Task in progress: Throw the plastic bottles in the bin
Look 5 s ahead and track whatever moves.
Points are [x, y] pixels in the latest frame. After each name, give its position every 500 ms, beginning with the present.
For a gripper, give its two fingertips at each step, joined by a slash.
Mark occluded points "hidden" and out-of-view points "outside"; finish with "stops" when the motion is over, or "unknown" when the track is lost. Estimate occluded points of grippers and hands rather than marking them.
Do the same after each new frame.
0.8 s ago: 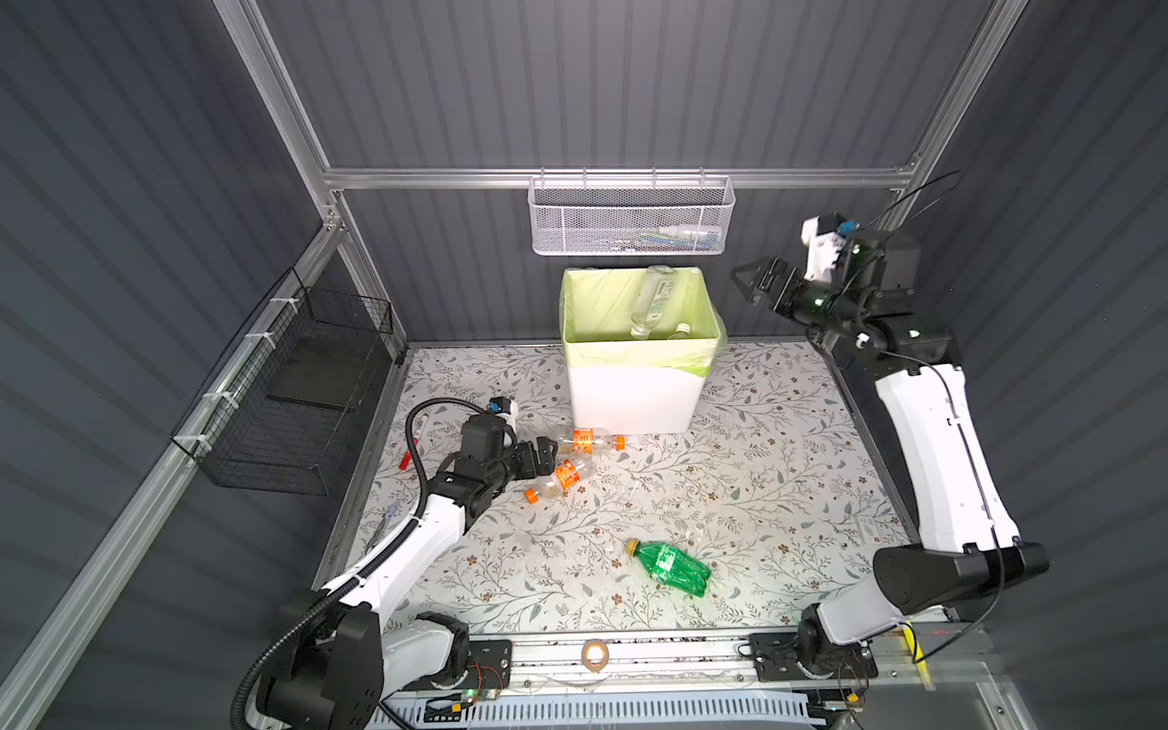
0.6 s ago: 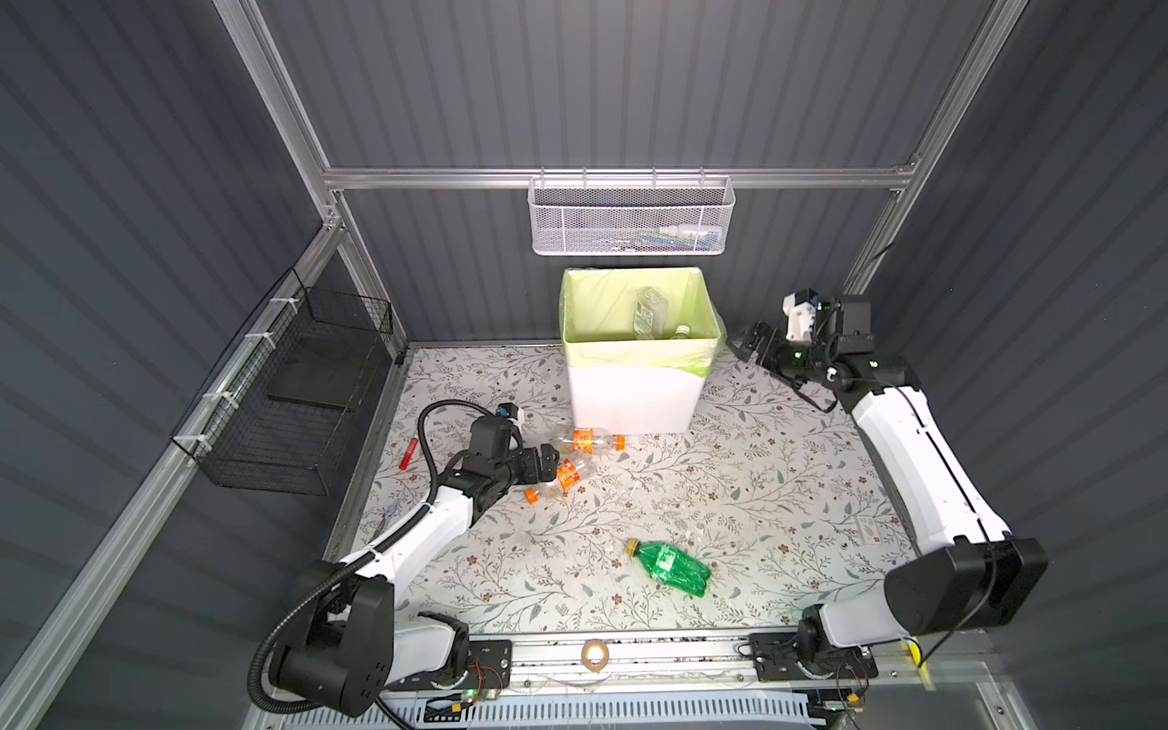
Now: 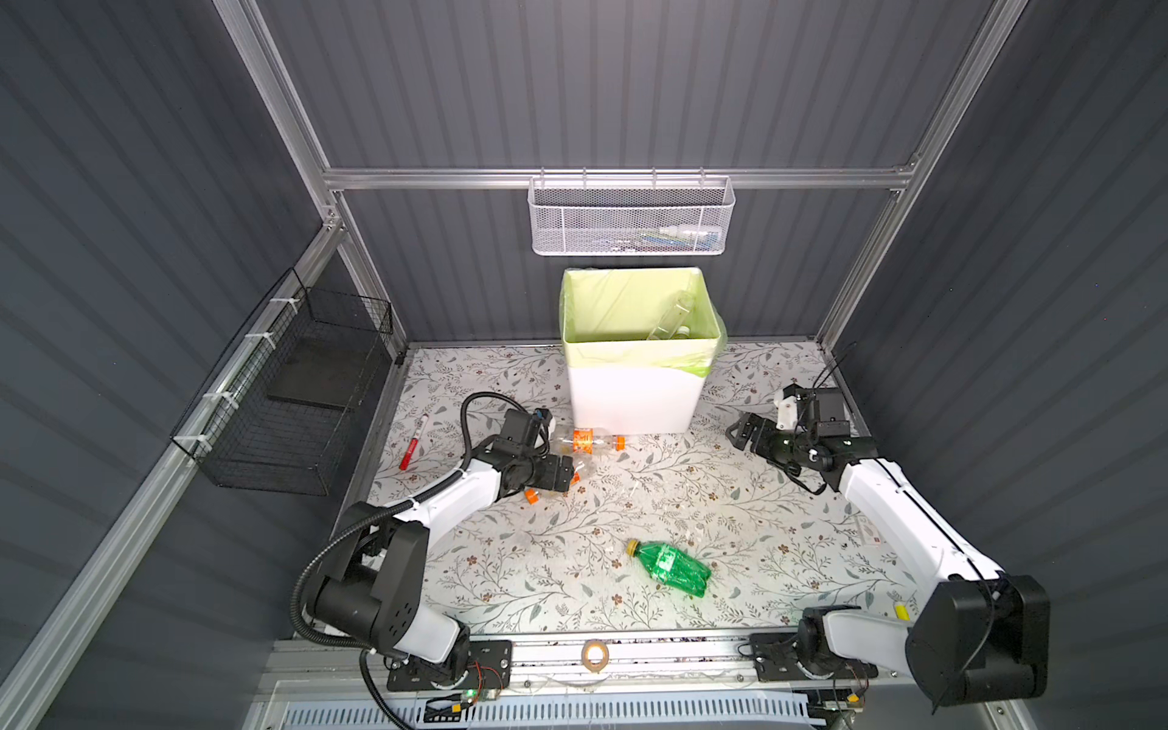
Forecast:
orange-label bottle: [558, 480] [594, 404] [629, 328] [651, 293] [656, 318] [659, 338] [659, 338] hidden [662, 336] stops
green plastic bottle: [670, 566] [670, 566] [670, 566] [670, 566] [670, 566] [670, 566] [671, 567] [650, 437] [623, 338] [610, 335] [611, 334]
left gripper: [568, 489]/[573, 462] [562, 393]/[564, 344] [556, 297]/[555, 226] [548, 275]/[544, 201] [536, 365]/[531, 317] [528, 438]/[524, 412] [534, 441]/[530, 415] [535, 439]/[531, 414] [540, 447]/[540, 420] [573, 477]/[585, 450] [573, 473]/[595, 451]
right gripper: [728, 431]/[741, 451] [725, 431]/[738, 452] [721, 432]/[735, 454] [707, 450]/[722, 472] [678, 493]/[694, 516] [652, 534]/[669, 558] [649, 557]/[669, 580] [652, 423]/[662, 454] [680, 380]/[680, 409] [709, 442]/[708, 466] [705, 449]/[712, 471]

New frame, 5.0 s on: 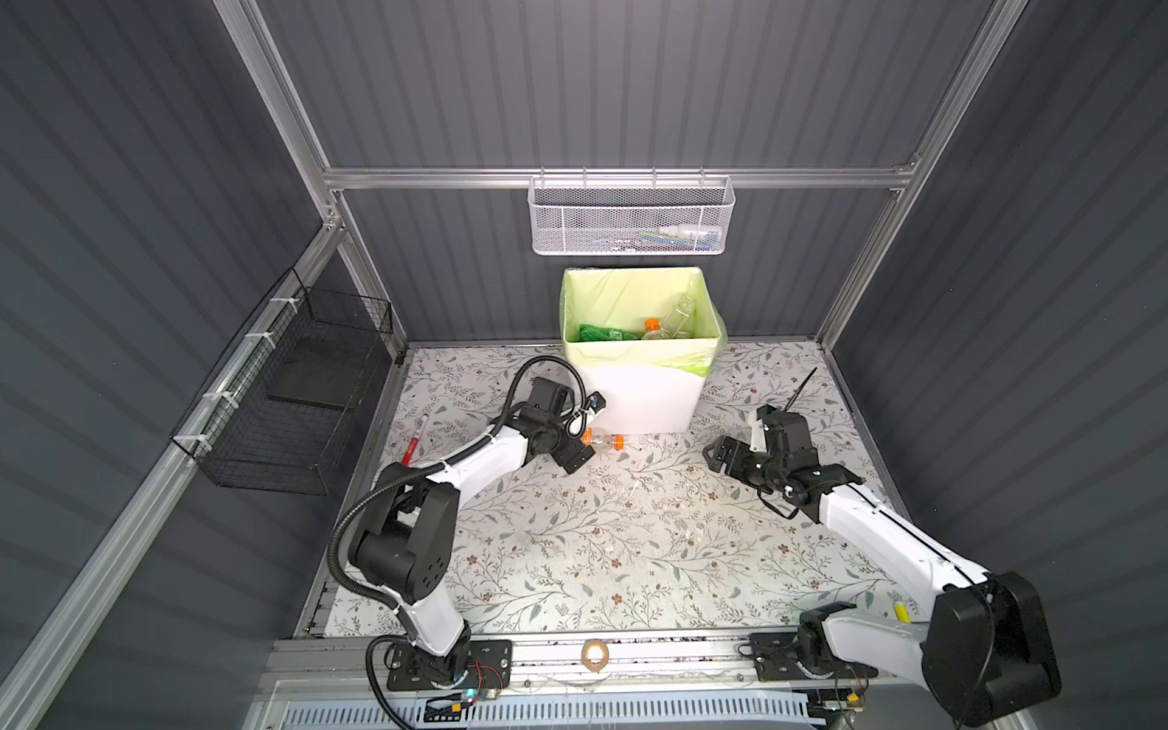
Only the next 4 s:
orange-label bottle: [588, 442] [588, 443] [594, 454] [598, 464] [654, 255] [620, 294] [593, 338] stops
left gripper: [573, 473]/[595, 451] [576, 479]/[600, 460] [580, 492]/[605, 477] [583, 504]/[609, 486] [601, 273]/[616, 214] [534, 324]/[539, 279] [494, 410]/[490, 379] [504, 458]/[498, 433] [504, 465]/[500, 439]
right gripper: [704, 449]/[712, 471] [709, 441]/[718, 463] [713, 441]/[721, 463] [715, 446]/[722, 468] [715, 447]/[724, 469] [718, 447]/[726, 469] [743, 449]/[753, 469] [776, 458]/[788, 476] [767, 454]/[780, 474]

